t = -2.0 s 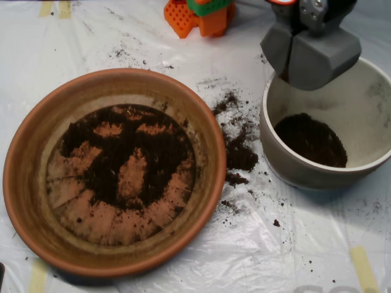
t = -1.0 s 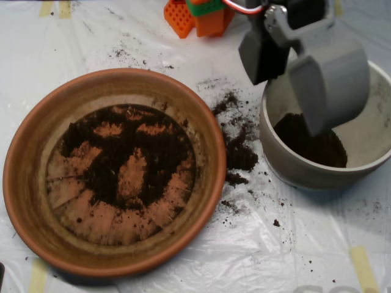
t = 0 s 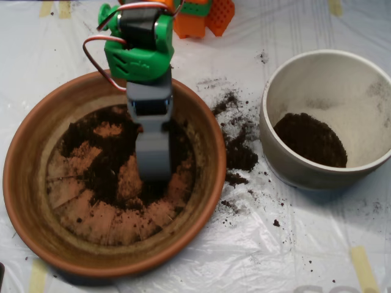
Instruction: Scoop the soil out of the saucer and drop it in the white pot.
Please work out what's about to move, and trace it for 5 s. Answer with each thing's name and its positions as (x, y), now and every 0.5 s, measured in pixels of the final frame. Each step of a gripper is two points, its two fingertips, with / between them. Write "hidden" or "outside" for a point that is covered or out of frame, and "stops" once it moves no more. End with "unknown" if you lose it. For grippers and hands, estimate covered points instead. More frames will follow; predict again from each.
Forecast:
gripper: (152, 132)/(150, 184) (151, 143)/(150, 196) (154, 146)/(148, 201) (152, 157)/(146, 210) (154, 173)/(154, 174) (179, 143)/(179, 144) (212, 112)/(212, 112) (316, 88)/(316, 89) (315, 99)/(387, 122) (264, 106)/(299, 144) (143, 131)/(127, 182)

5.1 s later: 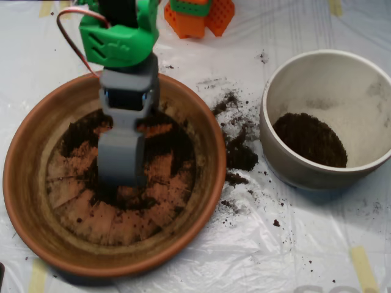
gripper: (134, 133)/(115, 188) (120, 137)/(102, 204) (110, 150)/(92, 212) (93, 169)/(84, 194) (91, 170)/(84, 188) (109, 162)/(109, 163) (164, 132)/(164, 132) (248, 91)/(248, 91) (308, 104)/(342, 119) (307, 99)/(373, 127) (212, 106)/(237, 144)

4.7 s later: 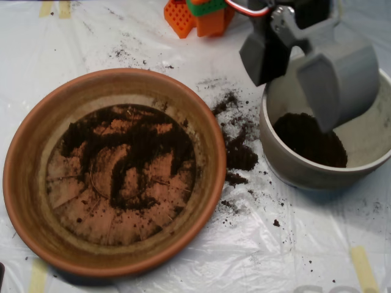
gripper: (286, 95)/(340, 123) (181, 120)/(195, 165) (157, 129)/(176, 172) (163, 140)/(179, 175) (174, 150)/(190, 179) (175, 145)/(176, 146) (170, 132)/(170, 133) (237, 95)/(238, 96) (310, 86)/(345, 96) (274, 97)/(321, 130) (170, 125)/(170, 176)

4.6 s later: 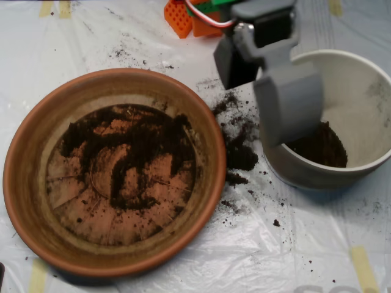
gripper: (253, 103)/(290, 141) (164, 127)/(163, 177) (147, 137)/(136, 182) (143, 140)/(131, 181) (134, 142)/(132, 148) (150, 135)/(149, 135) (169, 124)/(169, 125) (268, 81)/(268, 81) (311, 106)/(328, 113) (309, 99)/(372, 126) (222, 106)/(229, 146)

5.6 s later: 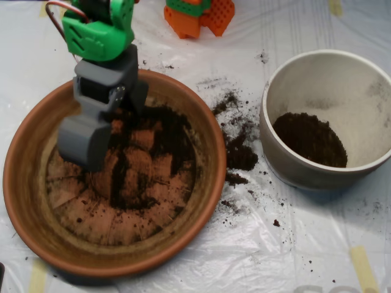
dark soil: (131, 143) (131, 143) (131, 143) (136, 142) (139, 142) stops
gripper: (112, 128)/(76, 168) (90, 137)/(48, 170) (72, 141)/(52, 154) (91, 137)/(90, 138) (122, 136)/(122, 136) (159, 127)/(159, 127) (263, 90)/(263, 90) (328, 96)/(367, 107) (320, 90)/(379, 109) (194, 119)/(193, 160) (129, 129)/(102, 181)

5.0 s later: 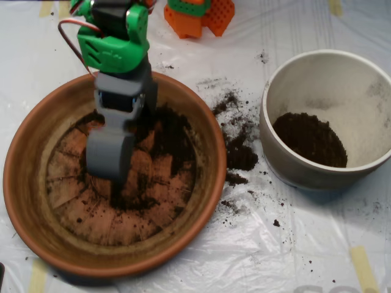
dark soil: (140, 142) (140, 142) (140, 142) (141, 140) (143, 137) (145, 136) stops
gripper: (128, 130)/(101, 183) (126, 138)/(107, 210) (122, 150)/(110, 214) (121, 146)/(112, 180) (117, 130)/(112, 143) (143, 126)/(143, 126) (177, 116)/(177, 116) (285, 85)/(285, 85) (297, 97)/(344, 118) (213, 100)/(230, 138) (158, 121)/(172, 165)

